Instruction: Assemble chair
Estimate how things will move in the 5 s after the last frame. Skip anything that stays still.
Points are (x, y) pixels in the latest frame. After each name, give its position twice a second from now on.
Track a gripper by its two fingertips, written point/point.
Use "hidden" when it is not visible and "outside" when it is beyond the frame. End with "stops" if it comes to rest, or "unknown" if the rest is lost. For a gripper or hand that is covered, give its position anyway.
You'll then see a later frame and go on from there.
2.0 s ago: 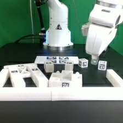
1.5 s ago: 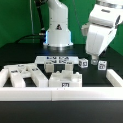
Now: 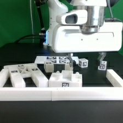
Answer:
white chair seat: (66, 80) (66, 80) (66, 80) (65, 81) (65, 81) (67, 81) (75, 81) (88, 82) (97, 82) (97, 83) (97, 83)
gripper: (75, 66)/(96, 65) (74, 68)/(96, 67) (69, 75)/(89, 75) (69, 80)/(87, 80) (77, 80)/(80, 80) (78, 80)/(79, 80) (85, 80)/(86, 80) (102, 81)/(103, 81) (111, 81)/(112, 81) (107, 81)/(111, 81) (93, 77)/(112, 77)

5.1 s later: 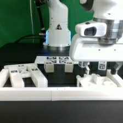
white chair leg: (69, 66) (69, 66) (69, 66) (69, 66) (69, 66) (69, 66) (69, 66) (69, 66) (69, 66) (70, 65) (73, 62)
gripper: (91, 74)/(111, 74) (79, 64)/(98, 64) (73, 63)/(91, 64) (60, 62)/(78, 62) (59, 62)/(77, 62) (60, 61)/(77, 62) (60, 63)/(77, 64) (60, 66)/(77, 67) (62, 67)/(75, 68) (65, 68)/(72, 68) (68, 61)/(76, 61)

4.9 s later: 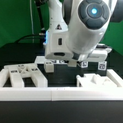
white chair leg: (72, 62) (75, 63) (80, 58) (85, 59) (92, 59) (96, 59) (103, 59) (110, 61) (111, 65) (112, 70) (112, 72)
gripper: (68, 63)/(75, 63) (70, 63)/(78, 63) (75, 58)/(84, 58) (80, 56)/(89, 56) (89, 52)/(98, 52) (91, 52)/(101, 52) (100, 51)/(110, 51) (106, 53)/(116, 53) (106, 58)/(116, 58) (108, 62)/(118, 62) (108, 65)/(118, 65)

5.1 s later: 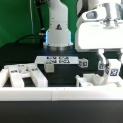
white chair seat: (96, 83) (97, 83) (97, 83) (97, 83) (97, 83) (97, 83) (97, 83) (97, 83) (97, 83) (101, 82) (101, 82)
gripper: (108, 65)/(118, 65) (108, 65)/(118, 64) (103, 65)/(122, 64) (101, 60)/(121, 60) (101, 61)/(121, 61) (98, 61)/(118, 60) (102, 65)/(122, 63) (107, 65)/(117, 64) (107, 64)/(117, 65) (111, 64)/(121, 65) (112, 64)/(120, 66)

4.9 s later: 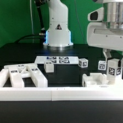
gripper: (111, 64)/(120, 66) (109, 64)/(122, 67) (107, 64)/outside (107, 65)/outside (106, 66)/outside (109, 66)/(119, 65) (110, 66)/(121, 66) (111, 66)/(121, 67) (111, 66)/(120, 67) (105, 65)/outside (105, 67)/outside

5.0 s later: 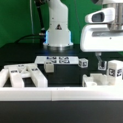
gripper: (105, 67)/outside (106, 68)/outside (111, 67)/(120, 66) (110, 67)/(121, 67) (111, 67)/(121, 68) (111, 66)/(120, 68) (106, 67)/outside (107, 68)/outside (108, 69)/outside (111, 68)/(120, 67) (110, 68)/(120, 68)

